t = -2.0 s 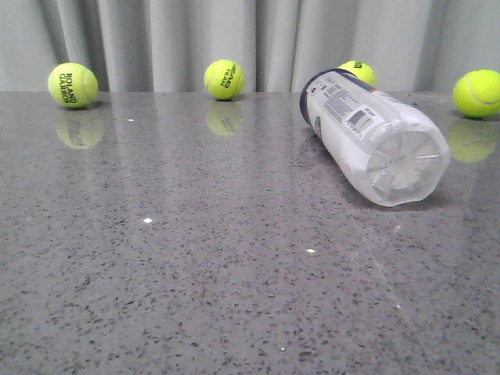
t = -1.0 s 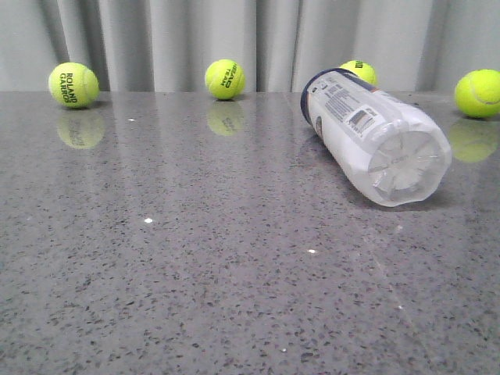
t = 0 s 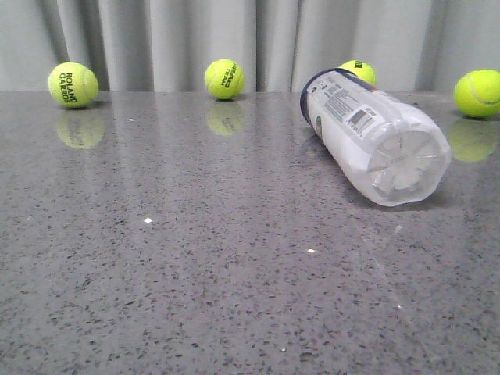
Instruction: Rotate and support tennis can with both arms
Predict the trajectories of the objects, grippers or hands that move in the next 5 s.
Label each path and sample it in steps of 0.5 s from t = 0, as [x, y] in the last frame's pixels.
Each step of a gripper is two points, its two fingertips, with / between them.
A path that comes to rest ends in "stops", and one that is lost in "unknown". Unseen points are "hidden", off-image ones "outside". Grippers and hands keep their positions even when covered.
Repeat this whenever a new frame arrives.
white tennis ball can: [372, 136] [372, 136] [372, 136] [372, 136] [381, 135] [374, 105] [286, 58] [250, 72] [249, 112] [247, 127] [247, 127]
robot's right gripper: outside outside outside [328, 47]/[390, 64] [309, 113]/[366, 127] [308, 97]/[352, 108] [231, 55]/[246, 44] [209, 87]/[208, 67] [209, 127]/[209, 106] [210, 129]/[209, 104] [205, 82]/[207, 58]

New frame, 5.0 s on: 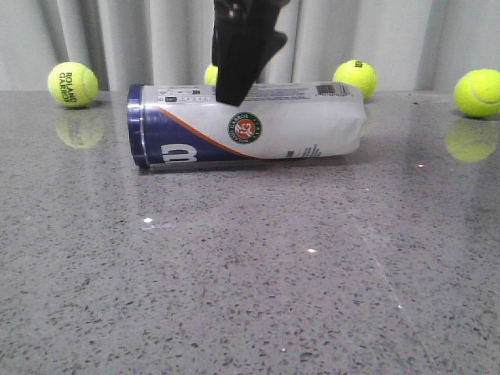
robot's left gripper: outside outside outside outside outside outside outside outside outside outside/[10, 37] [83, 104]/[108, 74]
robot's right gripper: [205, 86]/[207, 62] outside outside [375, 4]/[375, 4] outside outside outside stops

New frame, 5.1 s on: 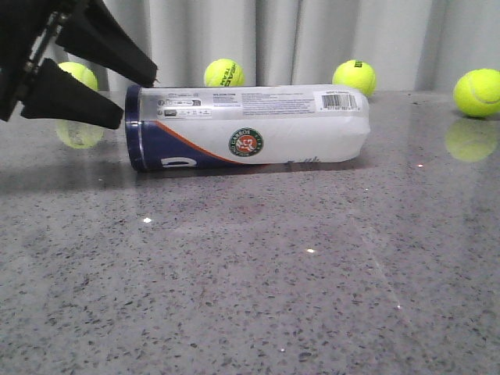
white tennis ball can: [247, 127] [251, 126] [249, 116] [225, 75] [201, 34] [167, 6] [118, 28] [156, 52] [191, 48] [227, 45] [261, 43]
robot's left gripper: [98, 112]/[124, 82] [141, 121]/[162, 86] [157, 111]/[171, 89] [171, 86]/[173, 82] outside outside outside outside outside outside outside

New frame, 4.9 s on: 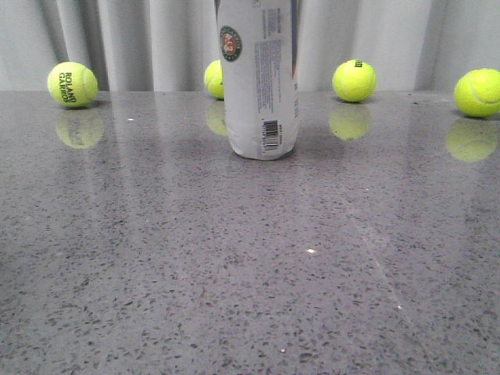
white tennis ball can: [259, 43] [270, 43] stops

